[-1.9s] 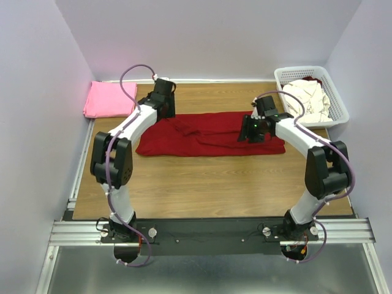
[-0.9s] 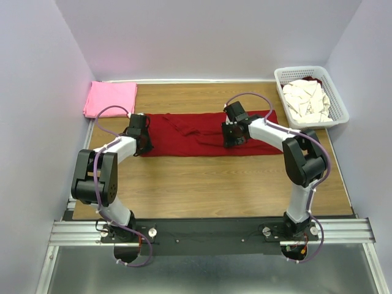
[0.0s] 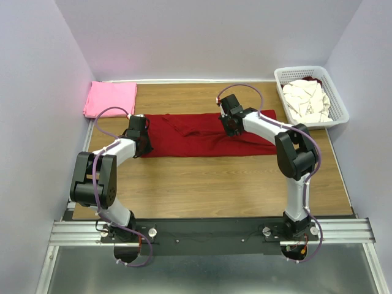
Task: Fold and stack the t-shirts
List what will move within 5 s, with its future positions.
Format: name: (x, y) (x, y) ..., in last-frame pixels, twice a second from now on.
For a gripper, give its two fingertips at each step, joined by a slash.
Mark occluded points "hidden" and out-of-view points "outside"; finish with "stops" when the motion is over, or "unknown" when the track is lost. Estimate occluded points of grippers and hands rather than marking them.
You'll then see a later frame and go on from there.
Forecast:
robot's right gripper: (230, 134)/(231, 133) (241, 127)/(247, 125) (271, 139)/(278, 143) (276, 146)/(281, 152) (277, 141)/(282, 148) (277, 143)/(280, 148) (281, 136)/(281, 136) (280, 126)/(280, 126) (279, 123)/(284, 129) (275, 143)/(280, 149) (284, 147)/(287, 153)

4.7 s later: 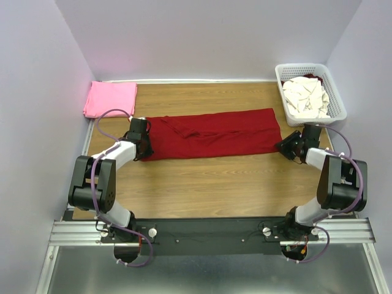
dark red t-shirt: (211, 135) (212, 137) (212, 137) (211, 139) (209, 140) (208, 141) stops
robot's left gripper: (147, 153)/(148, 153) (145, 156)/(146, 156) (149, 136)/(150, 136) (154, 141)/(154, 141) (148, 150)/(149, 149) (143, 138)/(151, 134) (151, 127)/(157, 124) (158, 128)/(159, 128) (158, 124)/(158, 124) stops
robot's right gripper: (276, 145)/(280, 150) (284, 148)/(288, 155) (268, 129)/(272, 133) (270, 137)/(275, 141) (273, 139)/(278, 143) (244, 123)/(250, 125) (201, 134)/(207, 135) (195, 138)/(201, 139) (188, 140)/(194, 142) (183, 141)/(189, 145) (181, 141)/(187, 144)

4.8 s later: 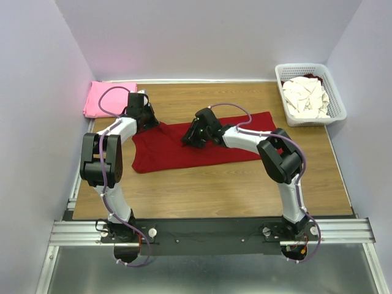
dark red t-shirt: (206, 143) (206, 143) (206, 143) (206, 143) (206, 143) (206, 143) (206, 143) (209, 142) (209, 142) (209, 142) (212, 151)
robot's left gripper: (158, 123)/(158, 123) (158, 123)/(158, 123) (157, 125)/(157, 125) (156, 127)/(156, 127) (154, 139)/(154, 139) (152, 138)/(154, 138) (158, 126)/(160, 126) (167, 133)/(167, 133) (154, 125)/(158, 124) (146, 165)/(148, 164) (144, 149)/(145, 148)
robot's right gripper: (181, 141)/(187, 144) (184, 142)/(185, 143) (190, 146)/(190, 146) (190, 145)/(190, 145) (190, 147)/(190, 147) (191, 148)/(196, 150) (182, 136)/(186, 136) (193, 138)/(196, 139) (206, 129)/(213, 129) (235, 144)/(244, 145) (237, 150)/(246, 151)

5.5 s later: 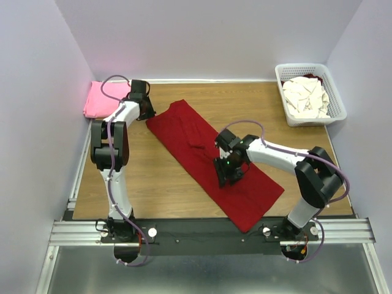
dark red t-shirt: (214, 165) (214, 165) (213, 161) (227, 148) (232, 143) (232, 143) (228, 144) (224, 144) stops
robot's left gripper: (149, 117)/(151, 116) (116, 104)/(132, 98) (119, 126)/(139, 120) (139, 127)/(157, 126) (163, 139)/(180, 140) (170, 156)/(185, 156) (168, 162)/(183, 163) (166, 164)/(181, 164) (176, 174)/(189, 175) (185, 187)/(199, 190) (185, 191)/(199, 193)
robot's right gripper: (220, 186)/(229, 184) (176, 133)/(184, 130) (177, 127)/(184, 126) (212, 96)/(220, 98) (220, 99)/(228, 100) (212, 180)/(219, 178) (201, 184)/(207, 182) (192, 181)/(200, 179) (236, 183)/(247, 183) (250, 195)/(260, 196) (250, 199)/(257, 200)

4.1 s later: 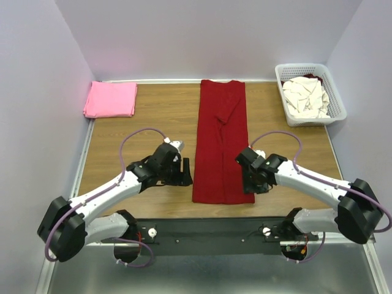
dark red t-shirt: (223, 144) (223, 144) (223, 144) (223, 144) (223, 144) (222, 145) (222, 146) (220, 145) (217, 137) (217, 130) (217, 128)
robot's left gripper: (178, 180)/(192, 182) (186, 189)/(200, 191) (185, 192)/(199, 194) (185, 193)/(196, 196) (189, 197)/(197, 199) (191, 199)/(196, 200) (195, 200)/(195, 200) (189, 213)/(189, 213) (193, 154)/(193, 154) (190, 131)/(190, 131) (191, 130)/(191, 130)
robot's right gripper: (246, 192)/(256, 192) (251, 196)/(260, 197) (250, 199)/(256, 200) (251, 199)/(251, 199) (250, 199)/(250, 199) (250, 199)/(250, 199) (250, 199)/(250, 199) (245, 205)/(245, 205) (244, 165)/(244, 165) (246, 141)/(246, 141) (245, 138)/(245, 138)

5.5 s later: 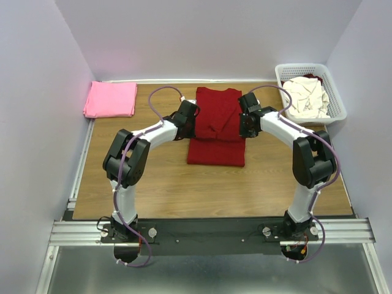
dark red t-shirt: (217, 127) (217, 127) (217, 127) (217, 128) (217, 129) (216, 130) (214, 132) stops
robot's left gripper: (190, 135)/(190, 135) (189, 137)/(189, 137) (182, 135)/(192, 135) (203, 144)/(206, 144) (200, 159)/(202, 159) (197, 162)/(199, 162) (196, 164)/(198, 164) stops
robot's right gripper: (244, 137)/(244, 137) (243, 137)/(243, 137) (242, 136)/(245, 136) (232, 134)/(234, 134) (227, 145)/(227, 145) (226, 115)/(227, 115) (217, 139)/(218, 139) (221, 145)/(222, 145) (222, 118)/(223, 118) (203, 140)/(204, 140) (203, 126)/(203, 126)

